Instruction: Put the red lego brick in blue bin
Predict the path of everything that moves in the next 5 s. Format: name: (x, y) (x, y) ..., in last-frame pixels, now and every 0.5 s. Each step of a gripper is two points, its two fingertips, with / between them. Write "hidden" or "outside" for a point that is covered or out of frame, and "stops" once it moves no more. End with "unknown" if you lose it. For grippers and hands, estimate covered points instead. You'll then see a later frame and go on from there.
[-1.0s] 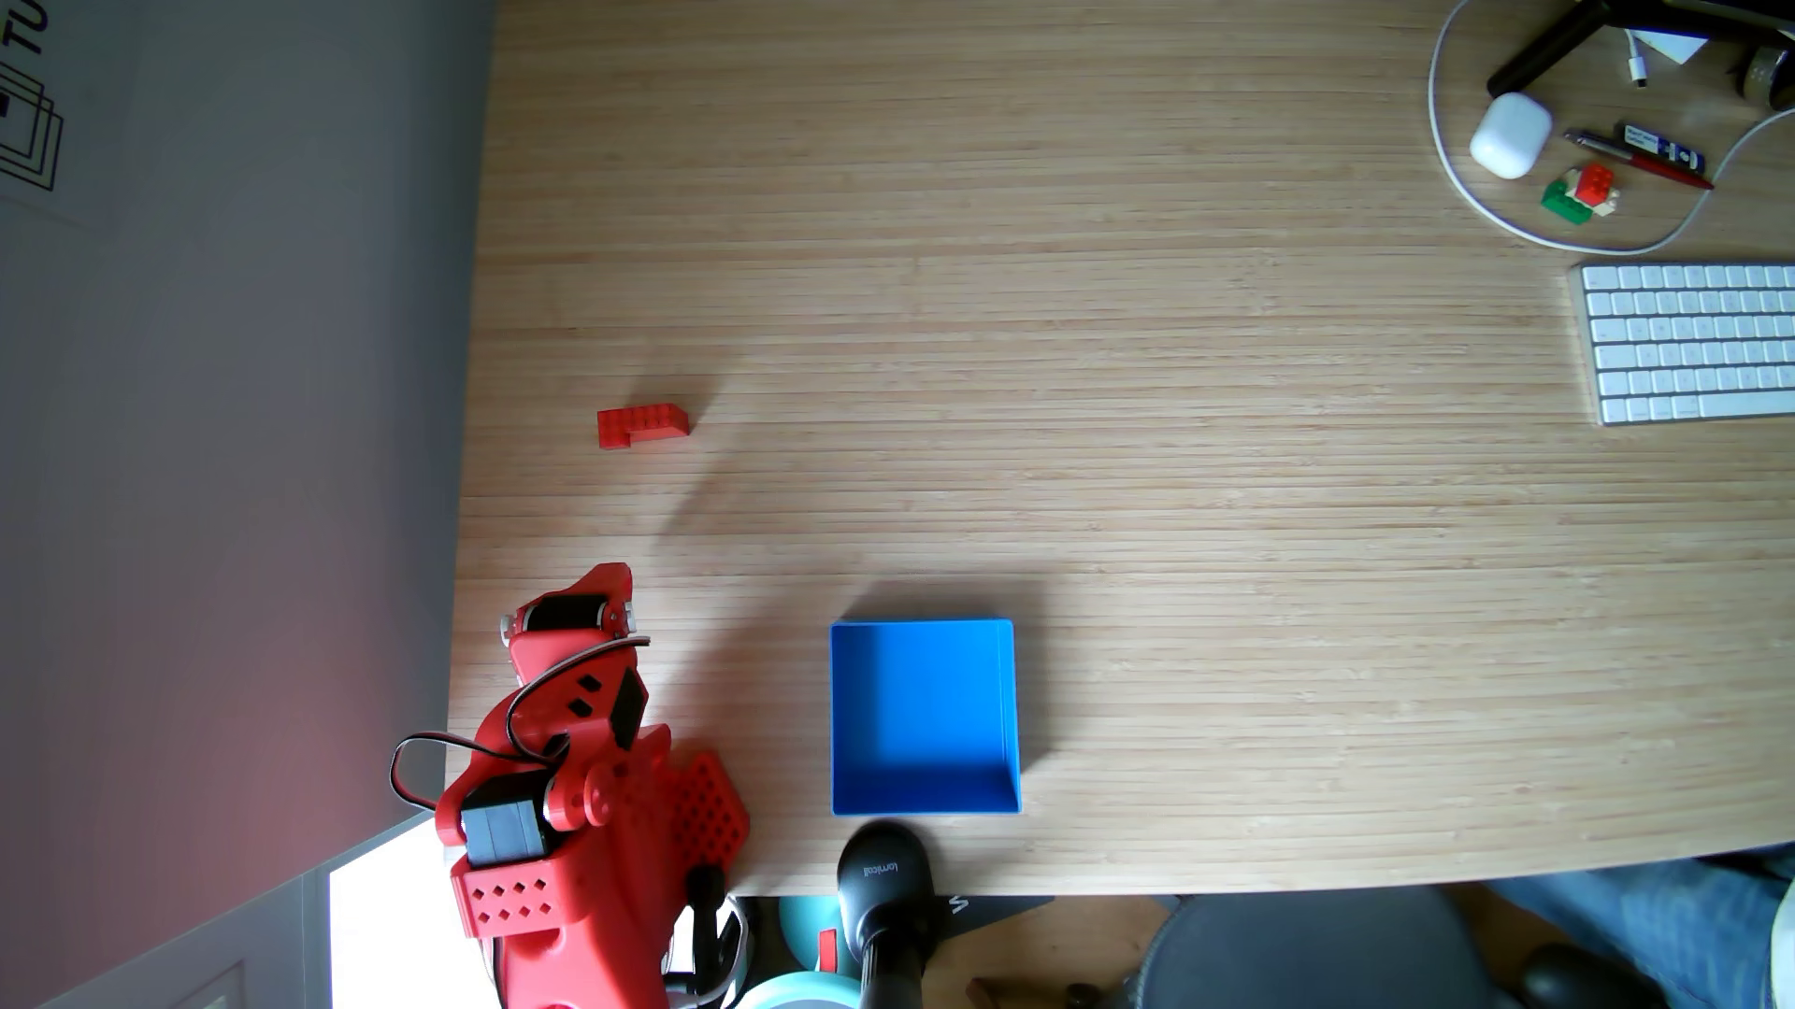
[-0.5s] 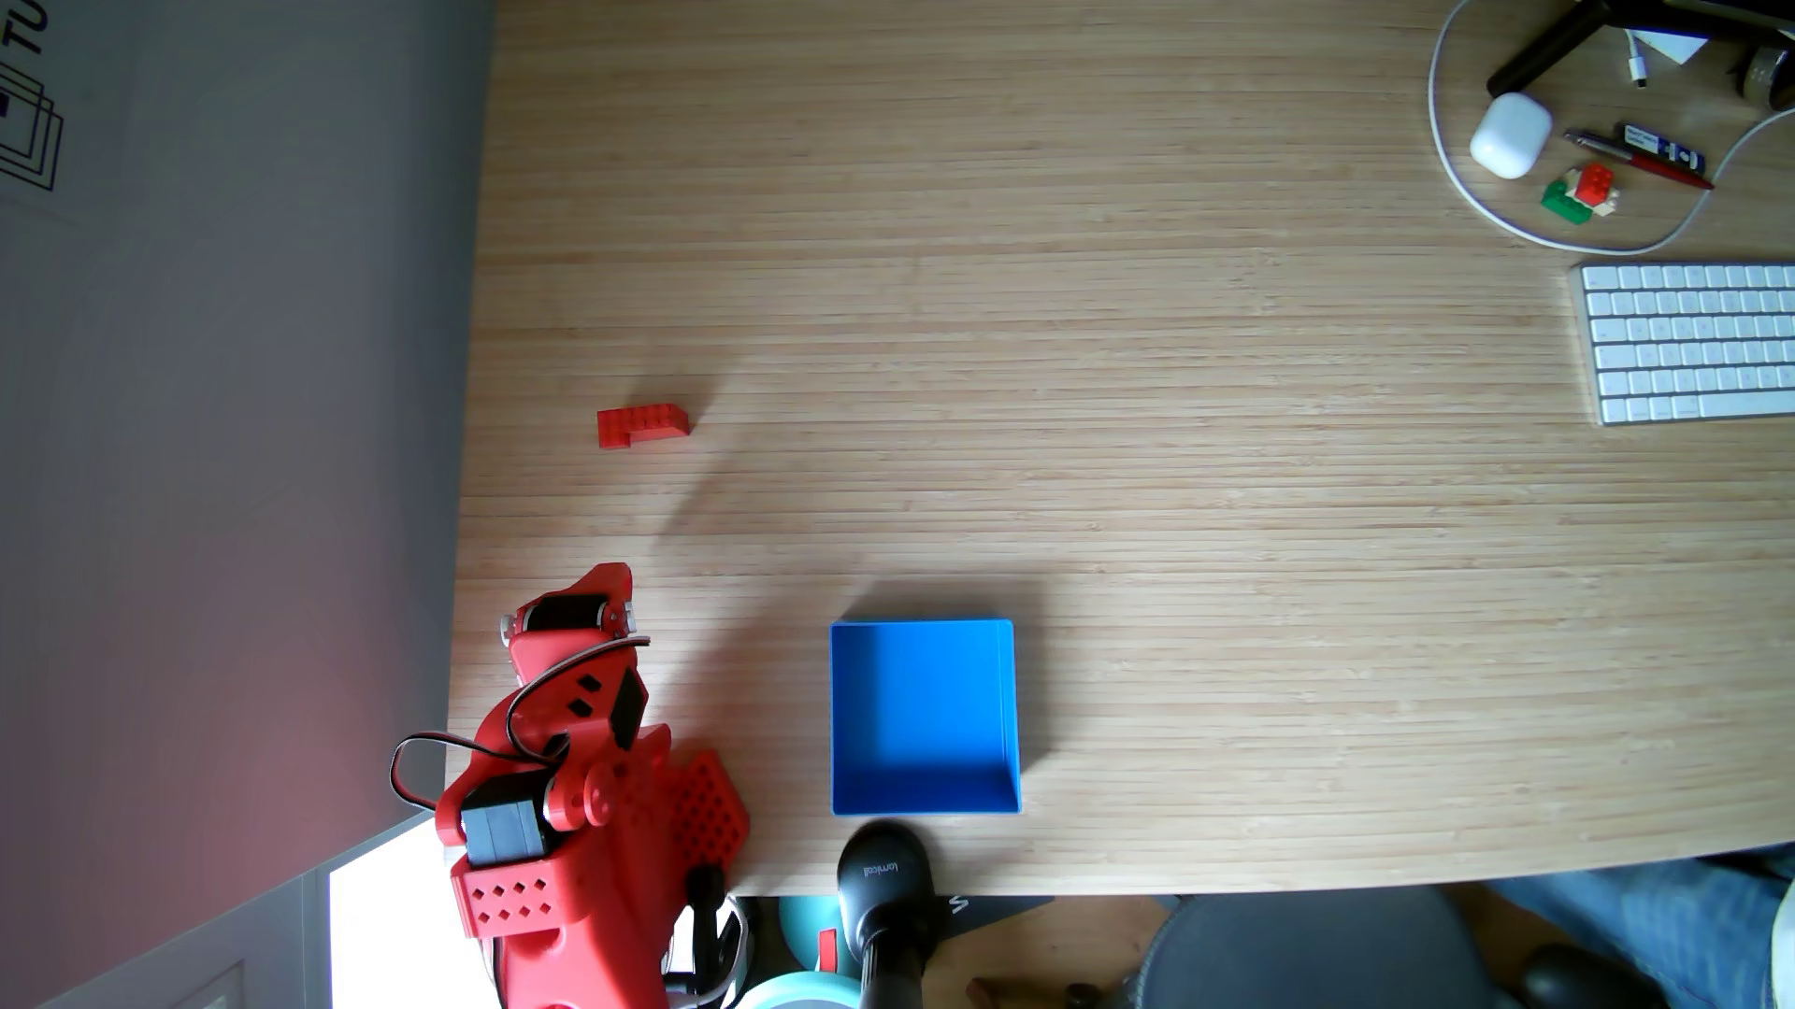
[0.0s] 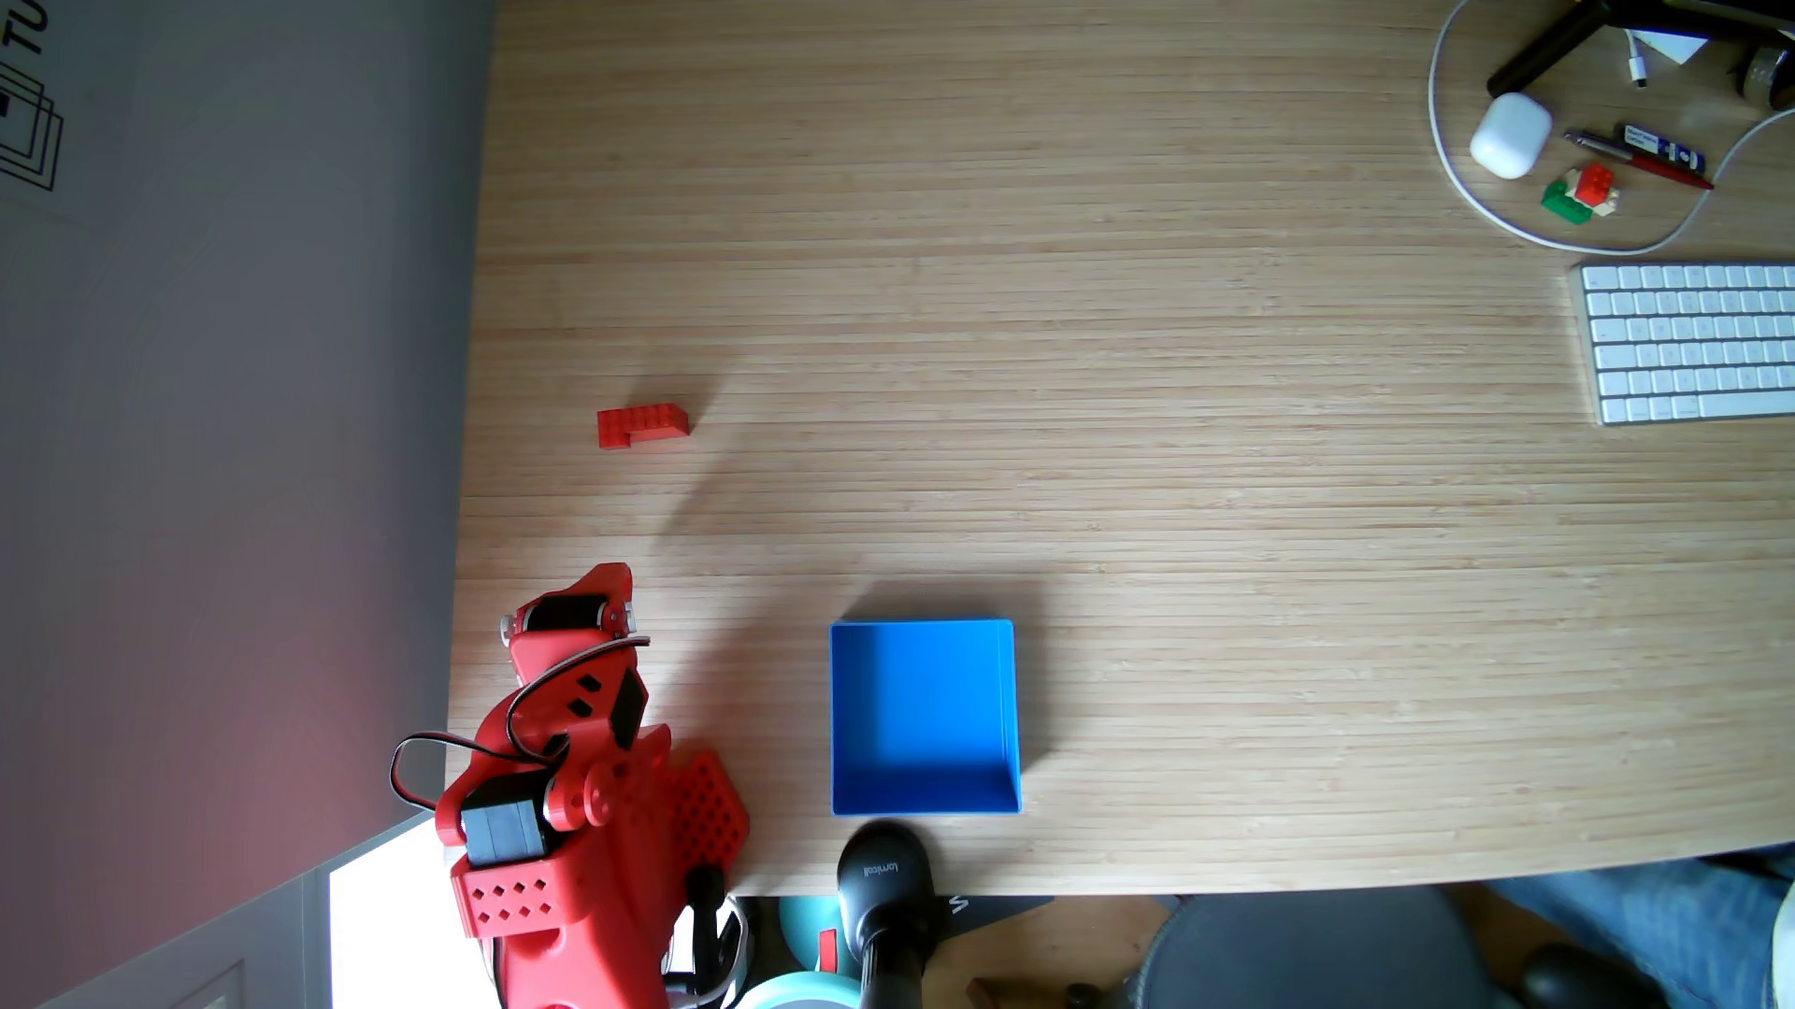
red robot gripper: (620, 566)/(625, 583) (620, 566)/(625, 583) (620, 566)/(625, 583) (619, 564)/(624, 582) (615, 560)/(621, 579) (593, 539)/(601, 567) (592, 447)/(602, 520) (610, 391)/(623, 482) (637, 370)/(651, 454) (642, 387)/(648, 457) (645, 398)/(648, 432)

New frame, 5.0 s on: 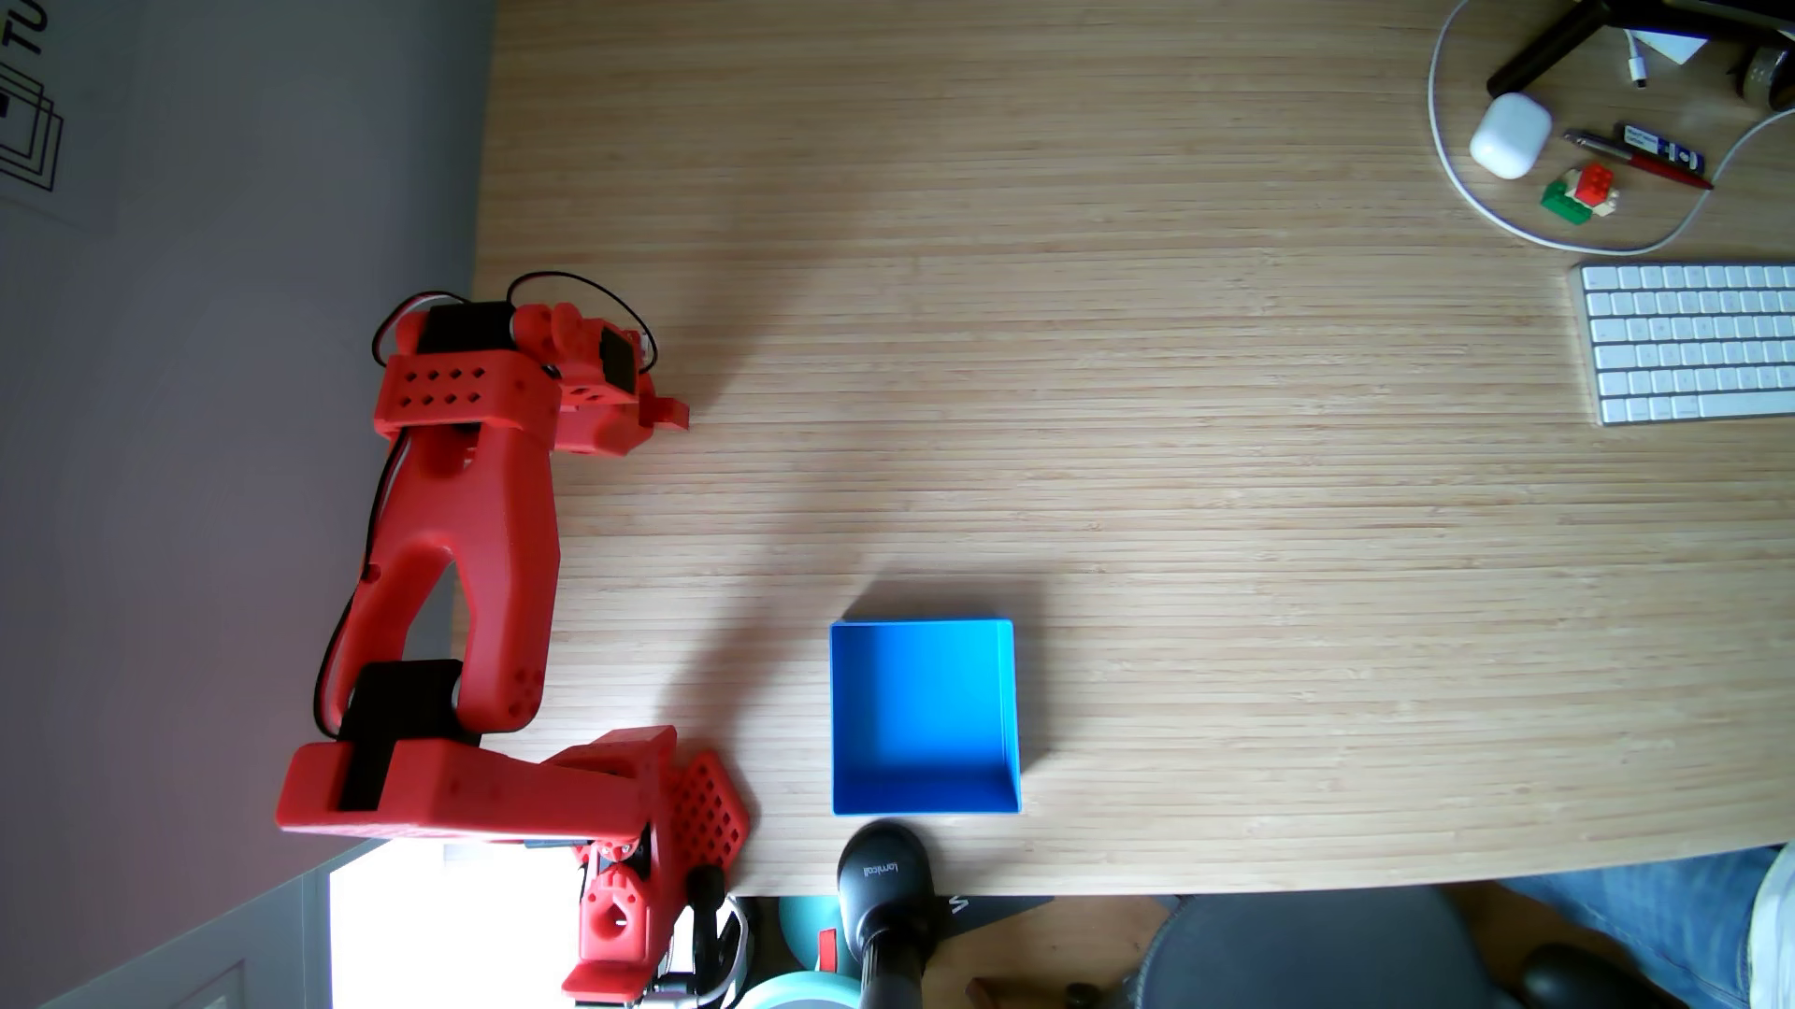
red lego brick: (645, 415) (678, 429) (738, 432) hidden hidden hidden hidden hidden hidden hidden hidden
red robot gripper: (645, 398)/(648, 432) (678, 410)/(676, 446) (803, 451)/(790, 484) (903, 548)/(881, 573) (917, 658)/(890, 673) (930, 745)/(899, 752) (937, 743)/(906, 741) (938, 738)/(907, 734) (940, 734)/(906, 732) (959, 748)/(903, 729) (970, 774)/(897, 757)

